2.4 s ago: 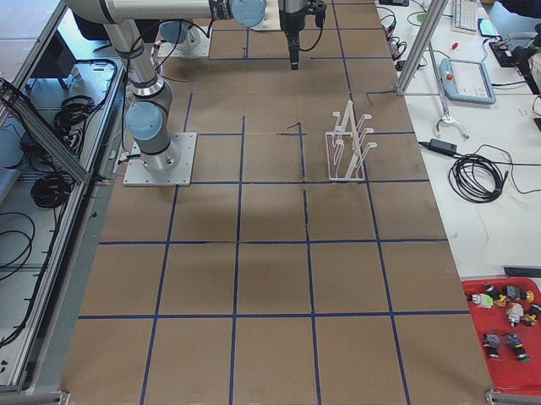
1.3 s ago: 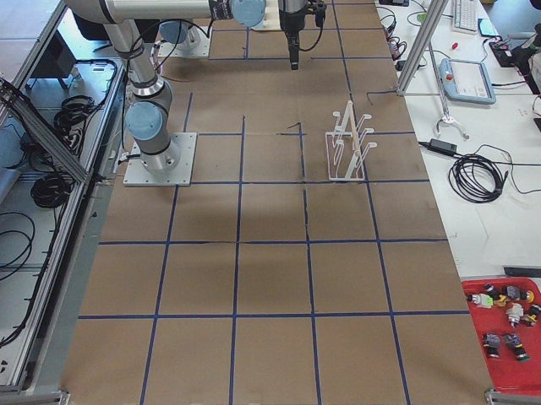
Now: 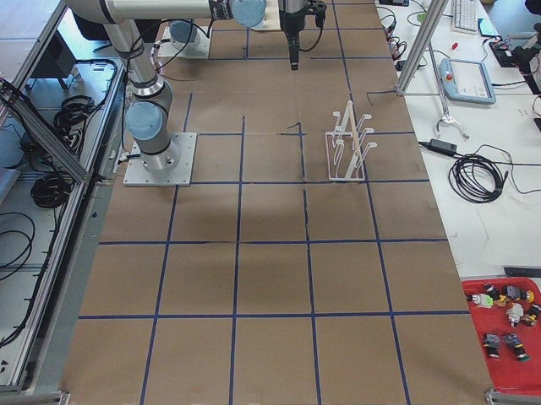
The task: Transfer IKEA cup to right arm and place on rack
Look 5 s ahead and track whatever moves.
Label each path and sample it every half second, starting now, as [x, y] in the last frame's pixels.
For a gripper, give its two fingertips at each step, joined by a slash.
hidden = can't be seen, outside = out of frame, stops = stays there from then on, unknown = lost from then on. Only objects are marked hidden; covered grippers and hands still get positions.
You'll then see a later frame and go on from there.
robot's left gripper: outside outside outside outside outside/[287, 9] [285, 7]/[285, 17] [288, 12]/[288, 21] [290, 13]/[290, 22] [287, 15]/[287, 20] [293, 8]/[293, 8] outside
robot's right gripper: [294, 53]/[295, 69] [294, 53]/[295, 69] [294, 53]/[295, 70] [294, 53]/[295, 69] [294, 53]/[295, 69] [294, 53]/[295, 70] [300, 52]/[300, 69] [303, 52]/[303, 68] [304, 51]/[305, 68] [309, 49]/[309, 67] [322, 38]/[318, 60]

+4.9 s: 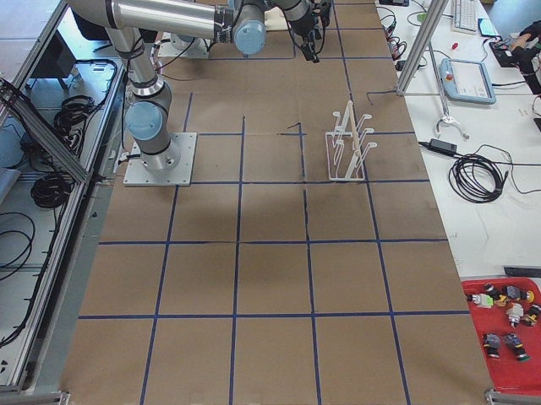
white cup: hidden hidden hidden hidden [332, 5] [331, 10] [329, 16] [327, 20] [326, 23] stops
robot's left gripper: outside outside outside outside [324, 6]/[324, 6] [321, 15]/[321, 15] [320, 17]/[319, 17] [318, 20]/[318, 20] stops
robot's right gripper: [320, 41]/[317, 62] [322, 36]/[315, 60] [320, 35]/[309, 59] [320, 26]/[310, 49] [317, 25]/[307, 48] [316, 25]/[308, 48] [318, 29]/[307, 49] [325, 21]/[314, 40] [327, 17]/[316, 37] [330, 19]/[319, 39] [333, 21]/[322, 40]

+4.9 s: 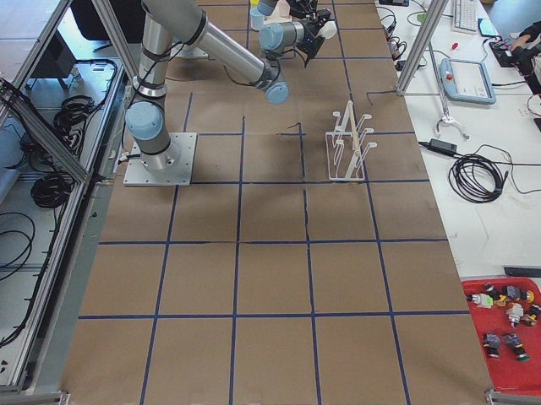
robot's left gripper: [316, 23]/[315, 23] [316, 23]/[315, 23] [316, 24]/[315, 24] [316, 24]/[315, 24] [316, 24]/[315, 24] [316, 24]/[316, 24] [316, 24]/[315, 24] [316, 24]/[316, 24] [319, 22]/[315, 23] [324, 15]/[308, 21] [324, 8]/[308, 14]

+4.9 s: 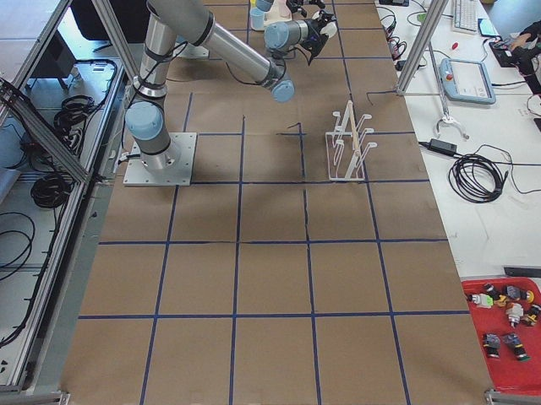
white cup: [325, 24] [335, 29] [344, 34] [359, 54] [369, 74] [373, 87] [377, 100] [375, 102] [373, 104] [370, 107] [368, 113]
robot's left gripper: [324, 10]/[308, 16] [332, 5]/[320, 10] [343, 5]/[338, 10] [328, 4]/[328, 12] outside/[301, 3] outside outside outside outside outside [256, 0]/[256, 9]
robot's right gripper: [334, 21]/[326, 35] [339, 21]/[331, 36] [349, 25]/[345, 43] [365, 48]/[366, 66] [374, 70]/[378, 85] [380, 90]/[383, 104] [383, 93]/[387, 107] [381, 95]/[385, 109] [376, 97]/[380, 111] [374, 99]/[379, 113] [372, 101]/[376, 116]

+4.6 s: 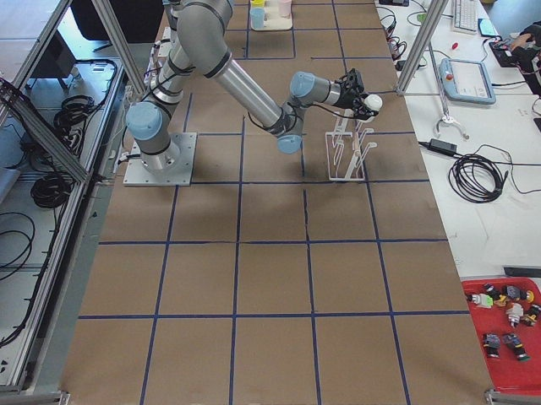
white cup: [369, 107] [368, 115] [367, 122] stops
light blue cup: [257, 18] [257, 18] [257, 18] [257, 18] [257, 18] [257, 18] hidden hidden hidden hidden [328, 0]
robot's left gripper: outside/[253, 2] [257, 2]/[257, 11] [257, 11]/[257, 19] [258, 18]/[258, 26] [259, 20]/[259, 25] [261, 19]/[261, 19] [266, 4]/[266, 5] outside outside outside outside
robot's right gripper: [374, 99]/[378, 113] [372, 100]/[376, 116] [371, 97]/[376, 116] [373, 79]/[379, 98] [368, 47]/[376, 65] [351, 36]/[353, 61] [338, 22]/[336, 50] [334, 15]/[330, 41] stops

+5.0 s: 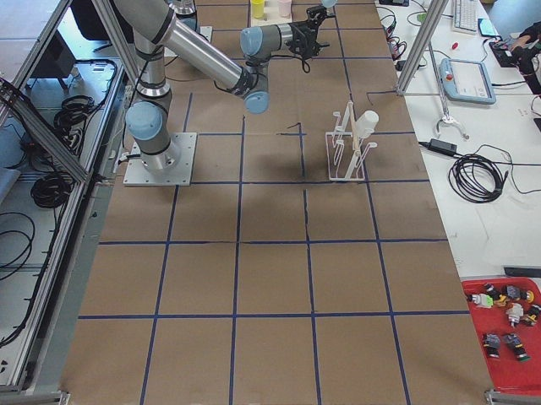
light blue cup: [328, 0] [324, 7] [320, 15] [317, 20] [315, 22] stops
robot's left gripper: outside [319, 10]/[318, 10] [311, 21]/[311, 21] [310, 24]/[309, 24] stops
robot's right gripper: [335, 18]/[329, 43] [334, 19]/[328, 44] [328, 23]/[320, 46] [322, 25]/[312, 45] [319, 27]/[308, 44] [320, 28]/[308, 46] [323, 23]/[312, 41] stops

